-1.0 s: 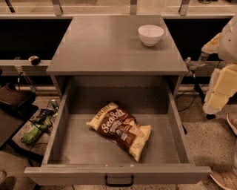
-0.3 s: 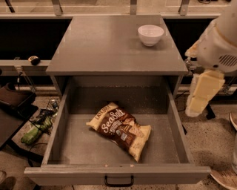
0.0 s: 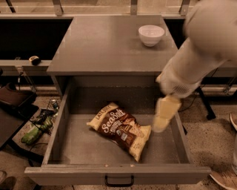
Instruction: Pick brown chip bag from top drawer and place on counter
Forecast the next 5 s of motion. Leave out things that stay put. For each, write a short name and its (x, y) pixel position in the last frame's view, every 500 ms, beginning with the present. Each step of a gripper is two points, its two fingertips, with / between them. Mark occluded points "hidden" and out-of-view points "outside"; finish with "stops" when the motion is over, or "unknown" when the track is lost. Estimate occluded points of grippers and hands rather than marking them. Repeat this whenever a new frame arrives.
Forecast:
brown chip bag: (120, 129) (120, 129) (120, 129) (119, 130) (117, 132) (116, 133) (113, 120) (110, 96) (111, 62) (105, 24) (95, 18)
robot gripper with yellow fingers: (157, 130)/(157, 80) (134, 137)/(138, 97) (117, 144)/(125, 111) (112, 145)/(120, 118) (112, 141)/(118, 125) (112, 139)/(116, 130) (111, 125)/(114, 116) (110, 99)/(113, 91) (111, 63)/(113, 55) (107, 27)/(109, 20) (97, 21)/(100, 14)

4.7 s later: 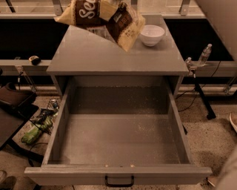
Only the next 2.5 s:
brown chip bag: (102, 16) (91, 20) (88, 28) (87, 36) stops
robot gripper with yellow fingers: (105, 19)/(107, 13) (93, 22)/(96, 15) (90, 30)/(93, 24) (90, 37)/(92, 31) (88, 38)/(91, 32) (86, 45)/(93, 25)

